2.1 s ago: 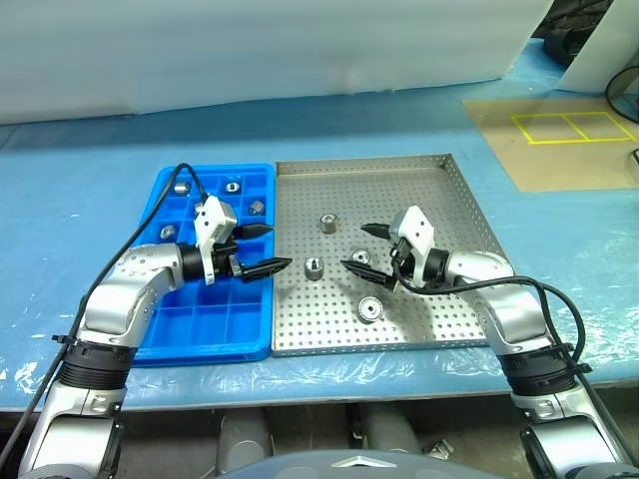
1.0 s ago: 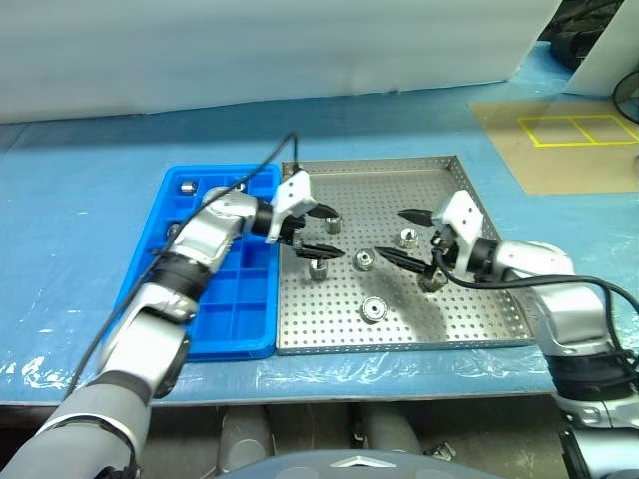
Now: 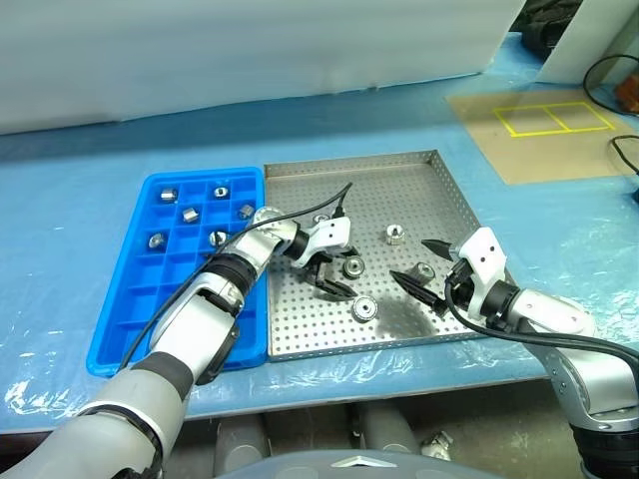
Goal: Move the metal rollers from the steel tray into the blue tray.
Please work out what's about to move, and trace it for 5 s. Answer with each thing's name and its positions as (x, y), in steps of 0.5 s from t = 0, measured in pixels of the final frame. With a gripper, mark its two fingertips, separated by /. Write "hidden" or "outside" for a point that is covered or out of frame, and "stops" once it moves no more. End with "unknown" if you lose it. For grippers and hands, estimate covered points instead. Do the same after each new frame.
metal roller: (353, 267) (353, 268) (326, 257) (294, 244) (255, 236) (190, 252) (164, 271) (171, 274) (174, 278) hidden hidden
metal roller: (313, 275) (313, 276) (314, 276) (314, 276) (318, 276) (336, 277) (347, 277) (343, 277) (344, 277) (343, 276) (328, 275)
metal roller: (364, 308) (364, 308) (364, 308) (363, 308) (366, 310) (382, 316) (390, 318) (388, 317) (389, 317) (387, 316) (373, 312)
left gripper: (359, 254)/(357, 295) (360, 255)/(358, 285) (335, 246)/(334, 274) (304, 232)/(304, 259) (263, 224)/(266, 248) (195, 240)/(205, 260) (171, 260)/(182, 277) (173, 259)/(187, 278) (174, 242)/(202, 271) (240, 227)/(259, 264) (276, 237)/(283, 274)
right gripper: (421, 242)/(389, 271) (422, 243)/(390, 273) (402, 229)/(373, 261) (377, 211)/(353, 247) (341, 198)/(324, 239) (272, 207)/(271, 255) (265, 215)/(268, 263) (270, 215)/(272, 261) (275, 213)/(276, 259) (296, 205)/(293, 249) (336, 210)/(323, 249)

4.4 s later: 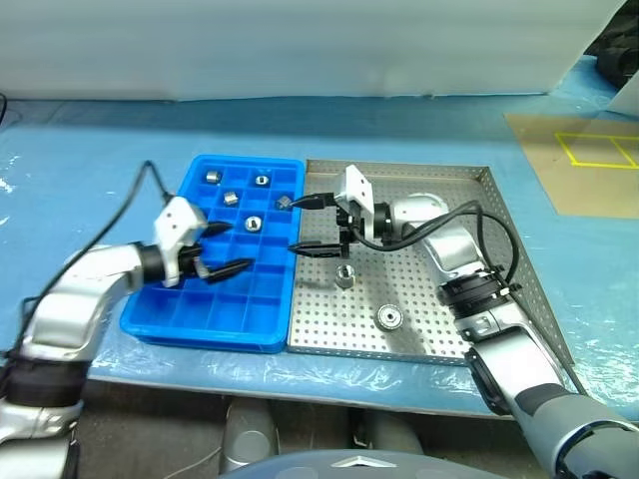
metal roller: (345, 276) (331, 275) (316, 274) (309, 273) (306, 273) (305, 272) (303, 271) (269, 245) (189, 258) (189, 260) (209, 244)
metal roller: (389, 317) (376, 313) (362, 308) (355, 306) (351, 305) (350, 305) (348, 305) (354, 307) (374, 314) (396, 320) (392, 317)
left gripper: (233, 226)/(254, 261) (269, 235)/(278, 272) (305, 245)/(303, 282) (319, 251)/(314, 288) (315, 255)/(308, 288) (313, 259)/(307, 285) (310, 259)/(306, 283) (274, 234)/(276, 254) (192, 247)/(199, 266) (193, 250)/(201, 267) (211, 236)/(220, 251)
right gripper: (288, 205)/(288, 249) (328, 209)/(317, 249) (369, 214)/(346, 249) (383, 215)/(355, 250) (381, 215)/(353, 249) (383, 212)/(354, 245) (383, 209)/(354, 241) (348, 198)/(326, 235) (278, 204)/(274, 248) (253, 214)/(254, 261) (271, 213)/(268, 257)

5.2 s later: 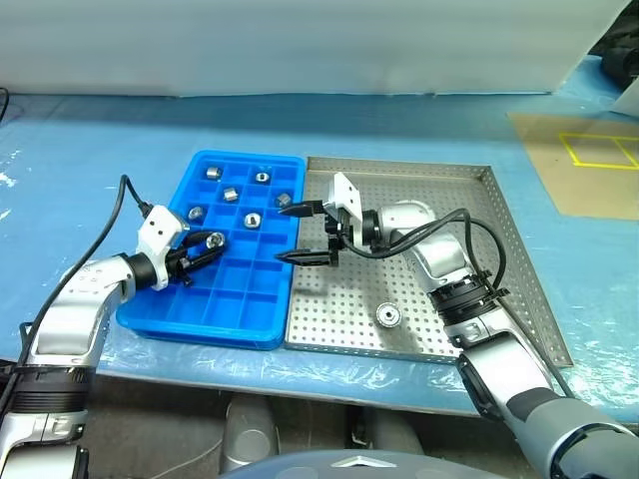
metal roller: hidden hidden (169, 273) (158, 281) (146, 289) (142, 292) (141, 294) (138, 297) hidden hidden (180, 268)
metal roller: (216, 241) (216, 244) (210, 248) (197, 254) (183, 259) (180, 261) (180, 263) (178, 266) (186, 262) (195, 257) (219, 244)
metal roller: hidden hidden hidden hidden (321, 221) (320, 221) (319, 221) (319, 222) (262, 249) (205, 277) (172, 311)
metal roller: hidden hidden hidden hidden (394, 234) (393, 233) (392, 233) (391, 233) hidden hidden (441, 249)
metal roller: (387, 315) (387, 314) (383, 312) (374, 309) (364, 306) (361, 305) (360, 305) (361, 309) (368, 313) (375, 317) (393, 321)
left gripper: (218, 233)/(227, 247) (208, 218)/(227, 240) (219, 209)/(243, 234) (263, 206)/(284, 229) (307, 204)/(324, 224) (317, 206)/(330, 225) (322, 212)/(330, 231) (326, 215)/(332, 231) (267, 239)/(274, 260) (209, 264)/(217, 290) (178, 296)/(191, 320)
right gripper: (279, 213)/(275, 256) (279, 211)/(275, 255) (293, 209)/(286, 252) (328, 208)/(312, 246) (362, 207)/(337, 241) (367, 204)/(339, 237) (363, 202)/(334, 234) (362, 206)/(334, 237) (321, 205)/(302, 242) (279, 204)/(270, 246) (246, 207)/(243, 253)

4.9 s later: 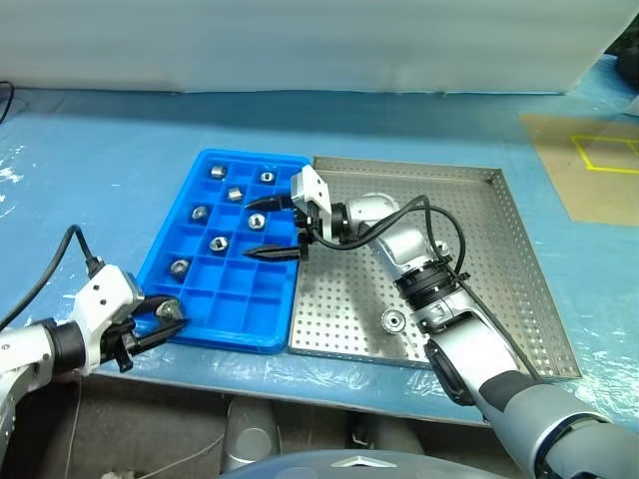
metal roller: (170, 311) (186, 308) (197, 305) (195, 304) hidden hidden hidden (169, 323) (176, 318) (185, 312) (194, 306)
metal roller: (440, 249) (443, 250) (444, 250) hidden hidden (402, 235) (402, 234) (401, 231) (360, 233) (316, 235) (276, 238)
metal roller: hidden hidden hidden hidden (438, 284) (425, 276) (426, 277) (426, 277) (437, 283) (449, 289) (460, 295)
metal roller: (393, 321) (394, 321) (393, 320) (390, 317) (376, 311) (364, 308) (365, 309) (365, 309) (373, 312) (383, 315) (391, 318)
left gripper: (177, 298)/(190, 321) (183, 282)/(203, 312) (203, 264)/(227, 300) (260, 238)/(281, 278) (295, 237)/(309, 277) (315, 238)/(326, 278) (307, 244)/(320, 284) (301, 244)/(315, 285) (258, 245)/(277, 283) (211, 246)/(236, 282) (170, 247)/(200, 281)
right gripper: (245, 207)/(243, 253) (252, 207)/(249, 253) (266, 207)/(263, 251) (302, 206)/(296, 248) (358, 203)/(340, 236) (405, 199)/(378, 221) (404, 217)/(380, 235) (393, 220)/(380, 232) (347, 224)/(337, 238) (300, 227)/(292, 244) (257, 227)/(252, 247)

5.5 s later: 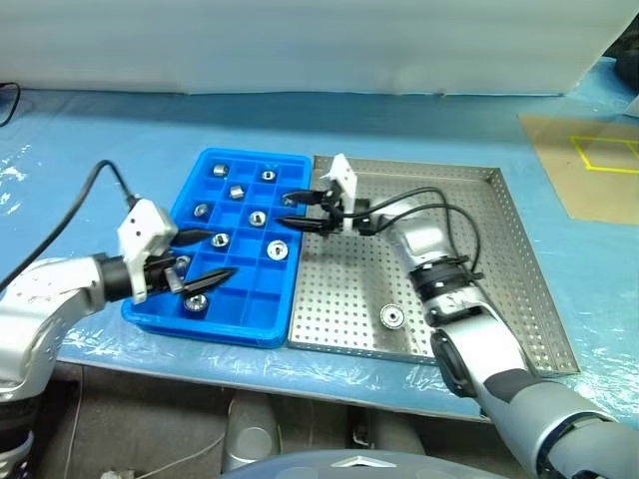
metal roller: (182, 264) hidden hidden hidden hidden (153, 283) (171, 270) (180, 265) (182, 263) (183, 262) hidden
metal roller: (196, 302) (190, 307) hidden hidden (164, 328) (172, 322) (187, 311) (194, 304) (196, 302) (195, 302) (180, 313)
metal roller: (278, 250) (274, 249) hidden hidden hidden (252, 253) (267, 249) hidden hidden (277, 245) hidden
metal roller: hidden (440, 284) (423, 273) (424, 271) (400, 248) (321, 222) (248, 232) (241, 252) (239, 262) (237, 270) hidden
metal roller: (391, 316) (377, 312) (362, 306) (361, 307) (362, 308) (371, 312) (384, 316) hidden hidden (391, 316) (377, 312)
left gripper: (215, 234)/(238, 269) (289, 241)/(302, 281) (320, 249)/(329, 290) (311, 255)/(319, 297) (284, 242)/(294, 283) (205, 225)/(224, 262) (142, 232)/(173, 266) (155, 236)/(186, 270) (183, 239)/(208, 276) (224, 242)/(243, 279) (280, 251)/(291, 291)
right gripper: (282, 197)/(276, 220) (366, 234)/(355, 258) (406, 251)/(389, 270) (412, 257)/(396, 271) (385, 236)/(372, 251) (302, 211)/(294, 230) (224, 223)/(221, 245) (219, 242)/(216, 265) (235, 236)/(229, 262) (282, 223)/(273, 252) (361, 246)/(349, 277)

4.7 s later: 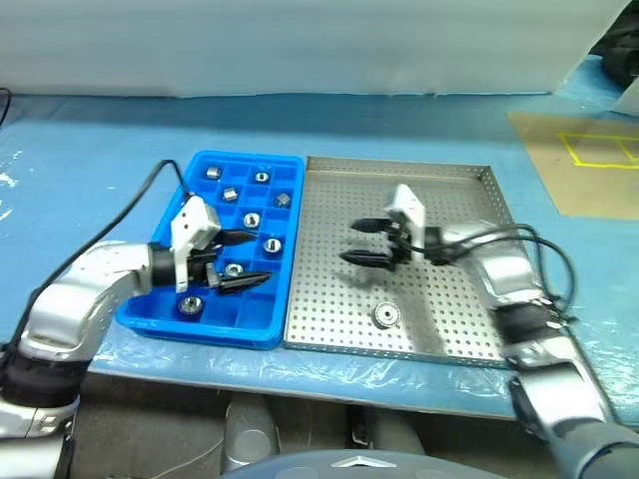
metal roller: hidden hidden hidden hidden hidden (169, 271) (184, 264) (198, 257) (197, 257) (195, 257) hidden
metal roller: hidden hidden (188, 255) (189, 255) hidden (208, 247) (223, 241) (236, 237) (235, 237) (233, 237) hidden
metal roller: (190, 305) (174, 317) (168, 322) (169, 322) (169, 323) (177, 316) (197, 303) (209, 296) (209, 296) (193, 305) (172, 320)
metal roller: (273, 246) hidden hidden hidden (248, 252) hidden (289, 244) (292, 244) (291, 244) (275, 246) (255, 249)
metal roller: (233, 271) hidden hidden hidden hidden (227, 275) (240, 270) (253, 266) (252, 266) (236, 272) (213, 281)
metal roller: (386, 315) (371, 310) (365, 307) (368, 302) (353, 274) (294, 256) (263, 272) (273, 287) (275, 296) (259, 307) (240, 314)
left gripper: (257, 237)/(273, 273) (296, 260)/(303, 303) (309, 275)/(313, 320) (306, 278)/(310, 322) (281, 258)/(289, 302) (230, 266)/(247, 309) (198, 295)/(224, 338) (197, 298)/(225, 341) (219, 277)/(242, 320) (254, 246)/(272, 283) (281, 221)/(299, 252)
right gripper: (350, 226)/(339, 255) (368, 259)/(356, 292) (370, 281)/(359, 314) (366, 286)/(359, 312) (347, 262)/(341, 285) (286, 244)/(282, 269) (256, 259)/(254, 286) (267, 273)/(264, 302) (285, 252)/(283, 282) (324, 217)/(316, 241) (366, 197)/(344, 211)

